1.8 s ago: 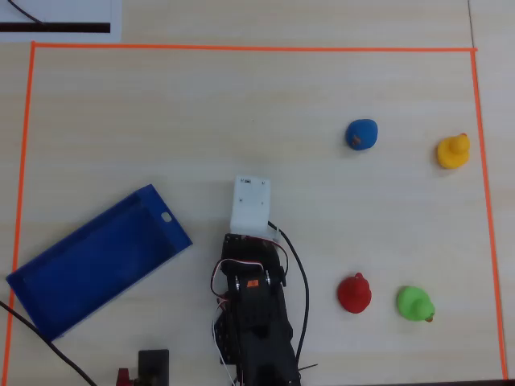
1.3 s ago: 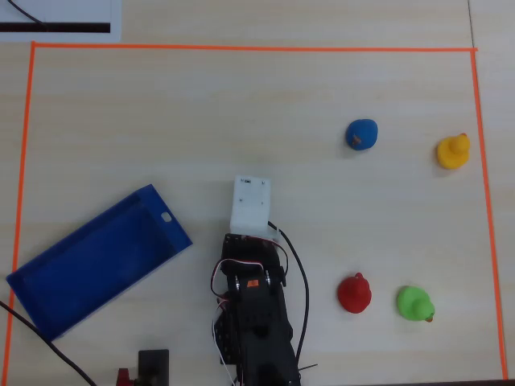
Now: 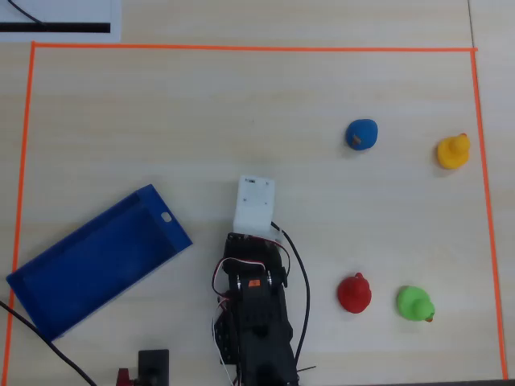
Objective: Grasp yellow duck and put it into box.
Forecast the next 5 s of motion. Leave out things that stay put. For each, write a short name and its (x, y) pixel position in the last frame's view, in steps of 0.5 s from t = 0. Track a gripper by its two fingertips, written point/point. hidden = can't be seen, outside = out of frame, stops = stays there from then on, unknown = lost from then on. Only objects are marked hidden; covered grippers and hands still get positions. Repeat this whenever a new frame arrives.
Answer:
gripper: (248, 239)/(248, 239) (242, 239)/(242, 239) (246, 211)/(246, 211) (300, 139)/(300, 139) (394, 156)/(394, 156) (418, 201)/(408, 179) (420, 182)/(407, 156) (427, 175)/(410, 147) (434, 162)/(416, 135) (463, 162)/(446, 134) (465, 155)/(448, 127)

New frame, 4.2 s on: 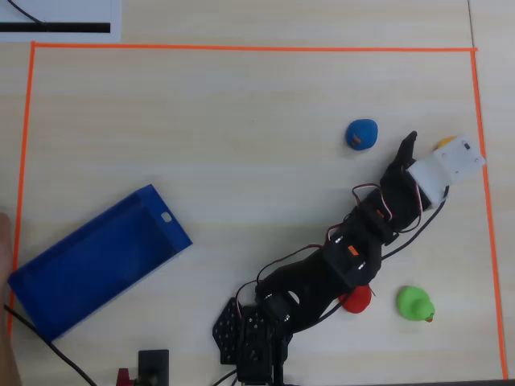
yellow rubber duck: (453, 151) (455, 147) (457, 142) (459, 138) (352, 183) (245, 228) (181, 256) hidden hidden (138, 231) (138, 230)
gripper: (443, 161)/(426, 134) (469, 163)/(452, 135) (468, 149)/(451, 121) (469, 137)/(464, 129) (375, 101)/(370, 94) (245, 217)/(237, 214) (179, 277)/(170, 279) (140, 242)/(131, 243) (142, 239)/(113, 243) (162, 210)/(135, 212) (266, 183)/(266, 183)

